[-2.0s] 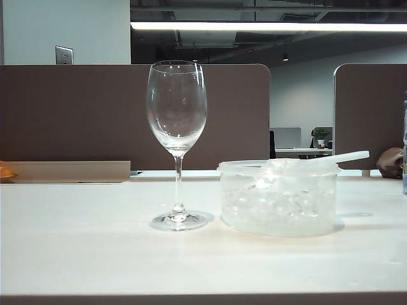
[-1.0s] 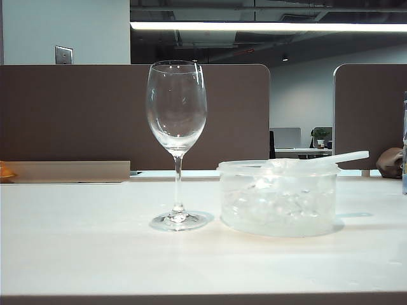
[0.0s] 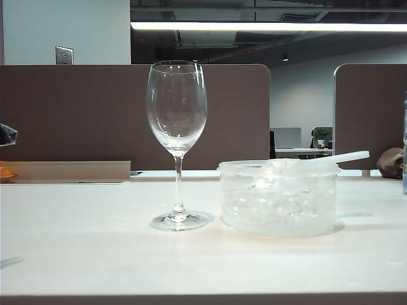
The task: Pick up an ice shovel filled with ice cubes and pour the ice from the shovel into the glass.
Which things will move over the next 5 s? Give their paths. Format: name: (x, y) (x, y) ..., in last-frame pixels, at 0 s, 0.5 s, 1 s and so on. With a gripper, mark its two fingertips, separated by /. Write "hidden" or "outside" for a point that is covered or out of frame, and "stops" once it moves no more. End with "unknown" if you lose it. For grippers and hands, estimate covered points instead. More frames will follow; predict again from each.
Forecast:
robot's right gripper: outside outside (396, 63)/(398, 64) (382, 111)/(386, 115) (374, 124)/(387, 146) (367, 138)/(379, 161) (371, 135)/(384, 157) (372, 135)/(385, 157) (372, 145)/(385, 167) (363, 149)/(378, 175) (357, 131)/(369, 156)

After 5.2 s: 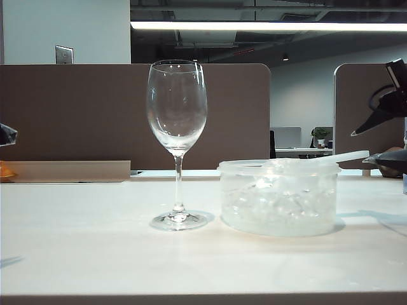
white plastic ice shovel: (305, 169) (305, 169) (305, 169) (305, 169) (305, 169) (306, 168) (307, 167) (307, 160) (305, 147) (304, 131) (304, 101)
small pile of ice cubes: (276, 175) (276, 175) (276, 175) (276, 175) (276, 175) (277, 175) (279, 174) (278, 165) (276, 147) (275, 126) (277, 90)
robot's right gripper: (356, 136)/(369, 161) (340, 145)/(352, 170) (335, 144)/(345, 163) (335, 146)/(344, 163) (337, 153)/(346, 171) (340, 156)/(344, 163) (343, 156)/(344, 160) (344, 154)/(345, 158) (343, 148)/(343, 153) (344, 128)/(344, 133) (345, 104)/(344, 108)

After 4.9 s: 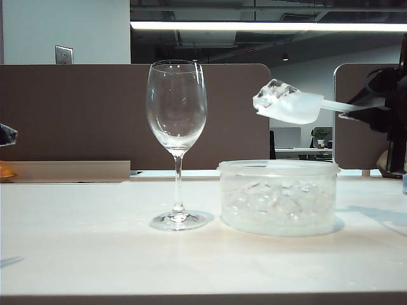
white plastic ice shovel: (304, 107) (304, 76) (279, 56) (254, 34) (243, 32) (232, 40) (222, 47) (221, 34) (227, 33) (227, 35) (225, 26)
small pile of ice cubes: (277, 97) (277, 64) (253, 45) (229, 22) (217, 22) (205, 33) (194, 43) (194, 32) (197, 35) (197, 37) (191, 47)
robot's right gripper: (345, 110)/(344, 114) (344, 81)/(343, 86) (311, 65)/(310, 69) (290, 41)/(288, 45) (281, 37)/(280, 42) (263, 42)/(262, 47) (263, 43)/(263, 48) (258, 27)/(258, 31) (261, 19)/(262, 24) (261, 24)/(262, 29) (259, 14)/(260, 18)

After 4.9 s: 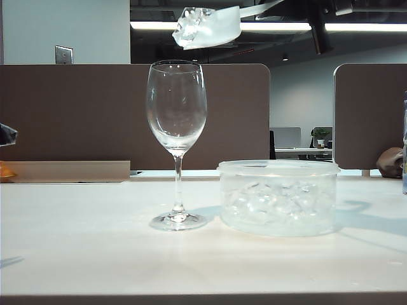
white plastic ice shovel: (225, 25) (228, 28) (274, 42) (312, 108) (300, 142) (285, 155) (279, 165) (275, 169) (271, 170) stops
small pile of ice cubes: (195, 27) (176, 120) (176, 130) stops
robot's left gripper: (5, 138)/(6, 138) (5, 138)/(6, 138) (5, 138)/(6, 138) (5, 138)/(6, 138) (5, 138)/(6, 138) (5, 138)/(6, 138) outside outside stops
robot's right gripper: (259, 12)/(260, 16) (258, 14)/(259, 19) (313, 15)/(314, 19) (332, 95)/(336, 98) (322, 120)/(325, 124) (305, 137)/(307, 141) (304, 124)/(320, 159) (308, 125)/(324, 158) (345, 128)/(348, 133) (399, 57)/(401, 58) outside

